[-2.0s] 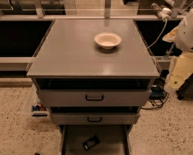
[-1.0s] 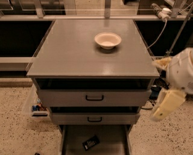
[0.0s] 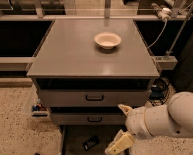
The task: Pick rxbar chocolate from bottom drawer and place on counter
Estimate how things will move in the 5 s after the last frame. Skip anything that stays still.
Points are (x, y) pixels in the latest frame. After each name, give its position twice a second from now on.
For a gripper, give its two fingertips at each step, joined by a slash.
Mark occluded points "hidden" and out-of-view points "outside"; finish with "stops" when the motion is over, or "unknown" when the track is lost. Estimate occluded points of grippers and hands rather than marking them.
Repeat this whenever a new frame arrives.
robot gripper: (119, 105)/(106, 152) (118, 109)/(105, 154) (115, 117)/(102, 154) (113, 123)/(101, 154) (112, 126)/(100, 154) (111, 129)/(99, 154) (111, 131)/(98, 154) (110, 132)/(97, 154) (109, 133)/(96, 154) (106, 133)/(92, 154) (102, 133)/(88, 154)

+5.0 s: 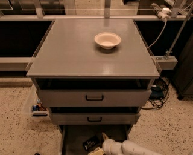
robot gripper: (102, 133)/(88, 154) (100, 133)/(87, 154) (98, 133)/(85, 154) (96, 133)/(84, 154) (95, 132)/(83, 154) (94, 133)/(83, 154) (95, 133)/(84, 154) (95, 133)/(84, 152) (93, 133)/(84, 150) (92, 134)/(84, 148) (92, 134)/(85, 147)

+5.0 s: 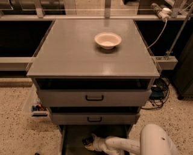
black rxbar chocolate bar: (90, 141) (94, 140) (101, 140) (107, 136) (112, 126) (111, 127) (110, 128) (112, 128) (110, 130) (108, 131) (108, 127)
robot gripper: (92, 134)/(85, 147) (92, 137)/(89, 144) (97, 138)/(95, 142) (104, 135)/(103, 138) (109, 125)/(108, 128) (108, 126)/(107, 129) (108, 127)/(107, 130) (109, 126)/(108, 130) (107, 128)/(106, 132) (105, 129)/(104, 133) (104, 125)/(104, 130)

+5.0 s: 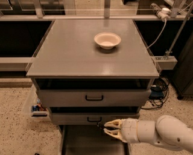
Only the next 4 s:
black rxbar chocolate bar: (108, 127) (106, 114) (103, 90) (102, 84) (101, 67) (100, 62) (99, 57) (98, 60) (97, 60)
robot gripper: (104, 125)/(104, 130) (101, 111)/(101, 117) (97, 87)/(98, 94) (98, 81)/(98, 87) (100, 61)/(99, 68) (99, 56)/(98, 63) (97, 51)/(98, 57) (97, 54)/(97, 60) (96, 54)/(96, 60)

